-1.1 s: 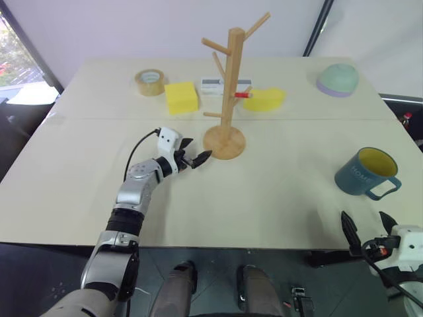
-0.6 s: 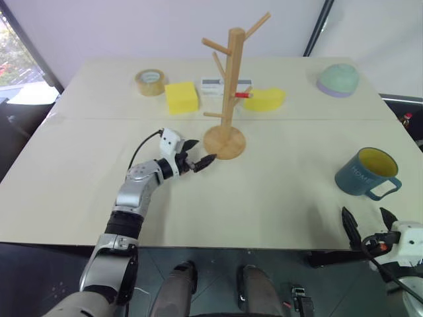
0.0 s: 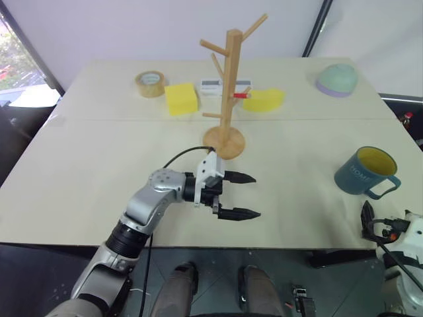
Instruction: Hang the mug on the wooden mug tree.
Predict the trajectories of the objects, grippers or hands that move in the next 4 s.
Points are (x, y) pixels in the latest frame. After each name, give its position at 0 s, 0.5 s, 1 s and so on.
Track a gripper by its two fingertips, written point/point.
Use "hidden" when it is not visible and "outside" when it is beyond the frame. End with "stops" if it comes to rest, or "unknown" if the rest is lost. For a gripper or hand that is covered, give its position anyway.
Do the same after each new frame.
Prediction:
teal mug with yellow interior: (366, 172) (366, 172) (365, 174) (321, 158) (250, 125) (234, 121) (231, 117) (229, 119) (226, 118)
left gripper: (256, 180)/(261, 214) (259, 180)/(264, 215) (256, 175)/(262, 209) (228, 154)/(238, 183) (187, 127)/(202, 149) (177, 120)/(195, 142) (178, 119)/(196, 141) (165, 124)/(185, 142) (143, 135)/(167, 144)
right gripper: (367, 200)/(406, 210) (370, 193)/(405, 203) (376, 187)/(395, 193) (342, 155)/(348, 152) (271, 106)/(274, 99) (249, 101)/(252, 95) (246, 101)/(254, 88) (256, 121)/(270, 102) (269, 145)/(286, 135)

